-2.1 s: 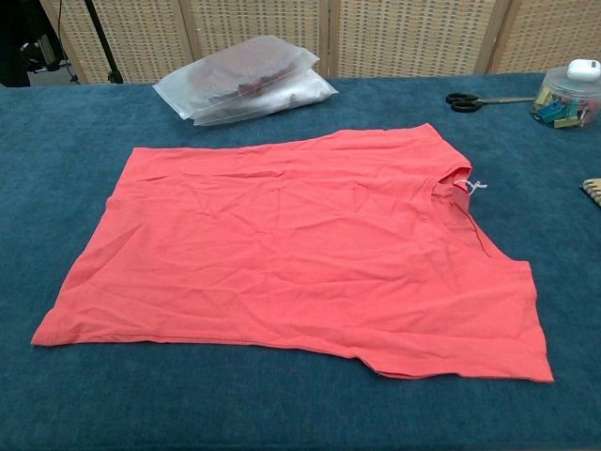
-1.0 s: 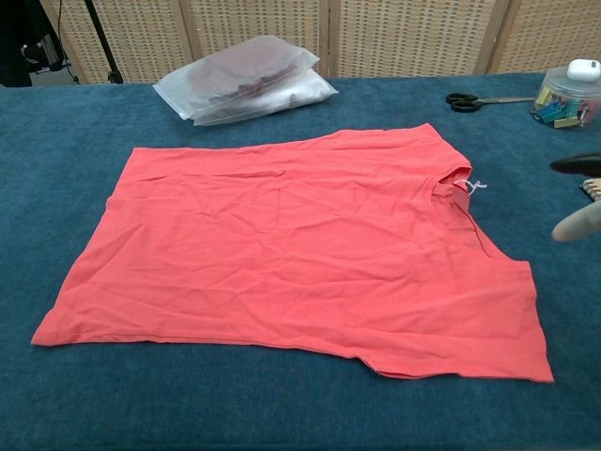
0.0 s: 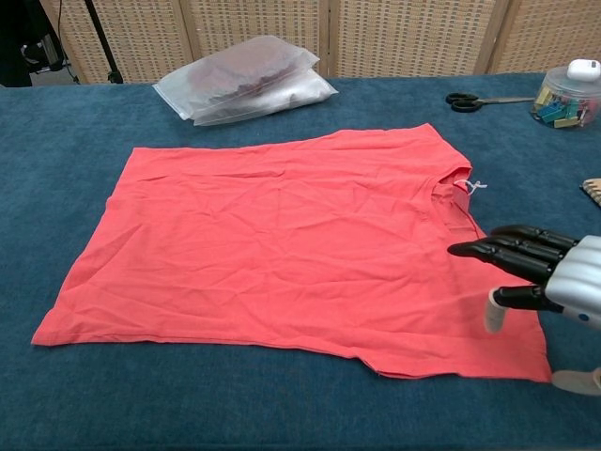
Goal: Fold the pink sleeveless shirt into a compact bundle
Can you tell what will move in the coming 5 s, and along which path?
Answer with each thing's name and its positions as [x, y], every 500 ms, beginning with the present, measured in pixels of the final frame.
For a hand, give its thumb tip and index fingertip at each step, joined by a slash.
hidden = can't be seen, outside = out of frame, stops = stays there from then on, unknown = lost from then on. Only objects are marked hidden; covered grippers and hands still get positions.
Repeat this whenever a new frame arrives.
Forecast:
left robot hand: outside outside outside outside outside [0, 329]/[40, 251] [20, 348]/[71, 272] [44, 345]/[86, 283] [55, 328]/[79, 297] [58, 320]/[72, 309] [54, 322]/[65, 318]
right robot hand: [552, 379]/[492, 332] [541, 380]/[478, 332] [510, 358]/[471, 326] [505, 347]/[493, 336] [503, 339]/[496, 330] [504, 335]/[497, 327] [505, 334]/[499, 326] [506, 332]/[500, 323] [505, 331]/[500, 322] [506, 334]/[500, 325] [511, 347]/[504, 339]

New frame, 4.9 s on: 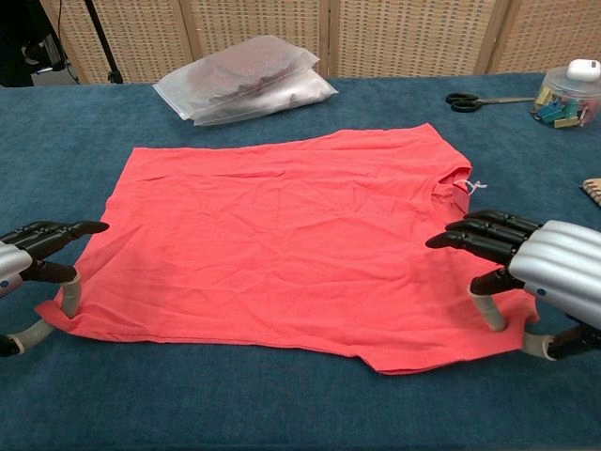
pink sleeveless shirt: [306, 252] [302, 263] [295, 319] [295, 326] [297, 298] [288, 258] [283, 247] [289, 239] [292, 237] stops
left robot hand: [58, 319]/[69, 316] [36, 335]/[48, 329] [0, 399]/[0, 381] [0, 383]/[0, 363] [0, 300]/[10, 288] [19, 211]/[32, 204] [61, 187]/[69, 181] [91, 179]/[98, 173] [105, 185]/[111, 178] [110, 197]/[114, 191] [112, 197]/[126, 158]
right robot hand: [507, 338]/[501, 330] [527, 384]/[518, 375] [584, 449]/[573, 449] [596, 449]/[584, 446] [560, 350]/[548, 339] [491, 230]/[482, 217] [444, 188]/[438, 177] [427, 170]/[423, 159] [428, 170]/[425, 159] [429, 176]/[426, 165] [427, 186]/[398, 112]

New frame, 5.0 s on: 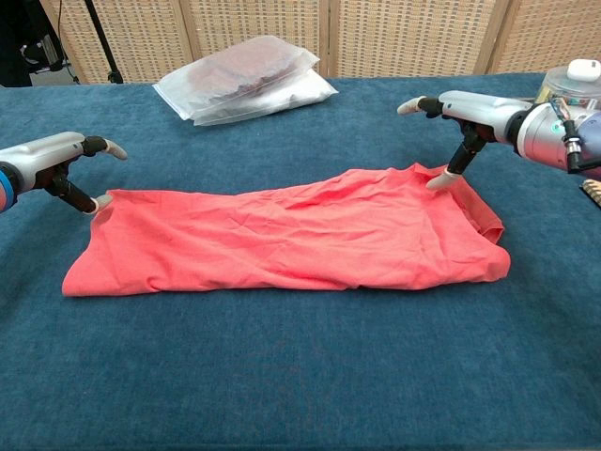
pink sleeveless shirt: [293, 236] [293, 236] [293, 236] [293, 236] [293, 236] [293, 236] [293, 236] [292, 235] [264, 231] [175, 221] [85, 214]
left robot hand: [112, 197]/[126, 158] [90, 168]/[111, 117] [68, 172]/[94, 119] [78, 185]/[104, 141] [101, 197]/[120, 172] [113, 203]/[125, 188] [116, 209]/[122, 196] [113, 207]/[116, 196] [84, 195]/[87, 184] [46, 184]/[49, 172] outside
right robot hand: [427, 186]/[398, 112] [455, 141]/[430, 43] [559, 129]/[536, 32] outside outside outside outside outside outside outside outside

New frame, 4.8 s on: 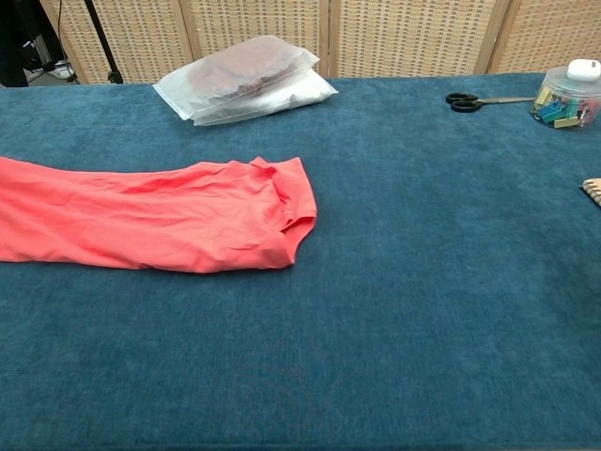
pink sleeveless shirt: [103, 215] [58, 213] [68, 212] [103, 208] [135, 205] [149, 209] [155, 212] stops
left robot hand: outside outside outside outside [134, 113]/[139, 104] [176, 126]/[181, 118] [205, 144]/[209, 136] [225, 158]/[235, 111] [156, 146]/[183, 79] [109, 170]/[136, 131] [112, 201]/[139, 169]

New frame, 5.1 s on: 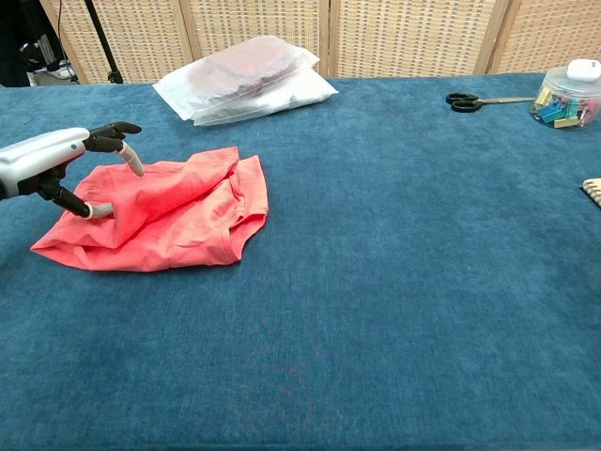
left robot hand: [115, 208]/[142, 175] [131, 209]/[151, 183] [134, 191]/[149, 170] [162, 190]/[179, 173] [193, 200]/[226, 187] [209, 195]/[255, 136] [173, 199]/[210, 118] [181, 229]/[215, 149] [189, 228]/[220, 145] [223, 229]/[256, 146] [231, 223]/[261, 138]

